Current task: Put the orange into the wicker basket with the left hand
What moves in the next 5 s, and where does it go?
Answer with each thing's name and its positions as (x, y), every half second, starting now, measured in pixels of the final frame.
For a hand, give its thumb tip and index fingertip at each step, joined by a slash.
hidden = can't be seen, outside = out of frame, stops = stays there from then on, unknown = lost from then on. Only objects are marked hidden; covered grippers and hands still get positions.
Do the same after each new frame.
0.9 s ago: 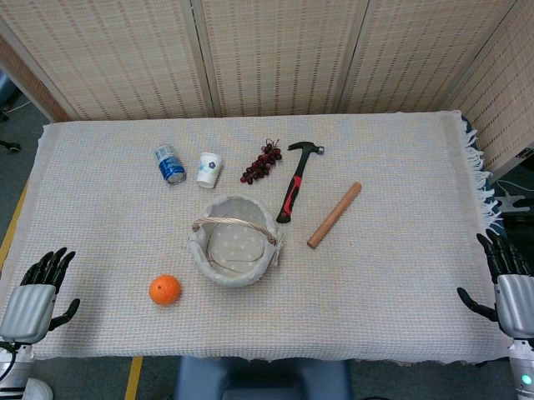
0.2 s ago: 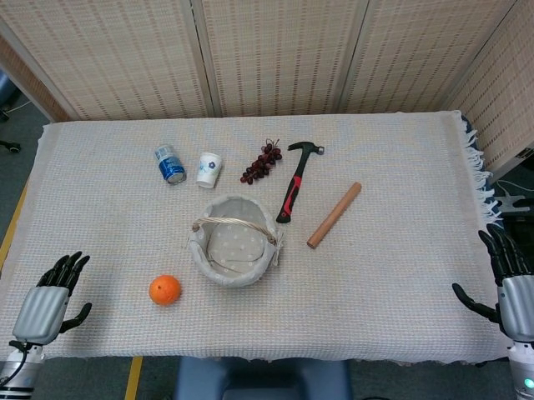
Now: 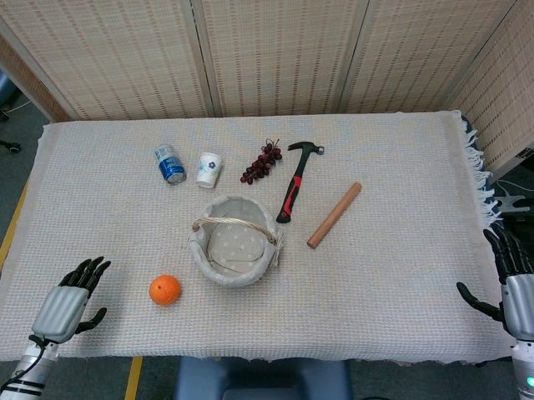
orange: (165, 290) (165, 290) (165, 290) (164, 289) (157, 284) (126, 248) (155, 231) (184, 240) (200, 248) (205, 249) (212, 254)
left robot hand: (105, 308)/(110, 262) (144, 307)/(156, 262) (167, 312)/(179, 267) (172, 308)/(184, 269) (166, 297)/(171, 271) (139, 258)/(139, 233) (168, 241)/(168, 215) (197, 250)/(197, 225) (213, 259)/(213, 232) (218, 260)/(219, 224) (225, 265)/(224, 223)
right robot hand: (458, 283)/(485, 230) (459, 283)/(484, 227) (460, 281)/(485, 227) (457, 283)/(481, 228) (454, 284)/(476, 229) (453, 285)/(473, 230) (453, 285)/(472, 230) stops

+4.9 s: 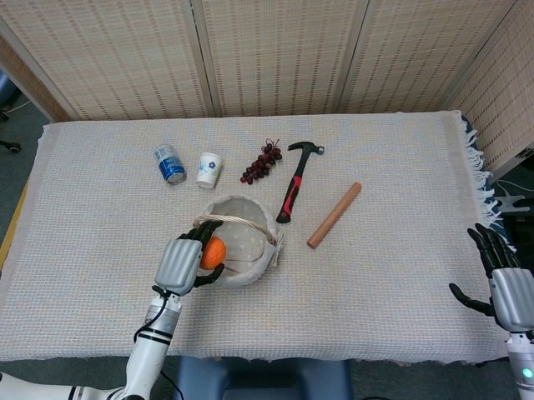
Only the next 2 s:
orange: (210, 253) (221, 256) (229, 258) (240, 256) (238, 243)
left robot hand: (223, 265)/(223, 223) (234, 267)/(231, 223) (243, 269)/(237, 223) (240, 278)/(232, 224) (187, 284)/(185, 227)

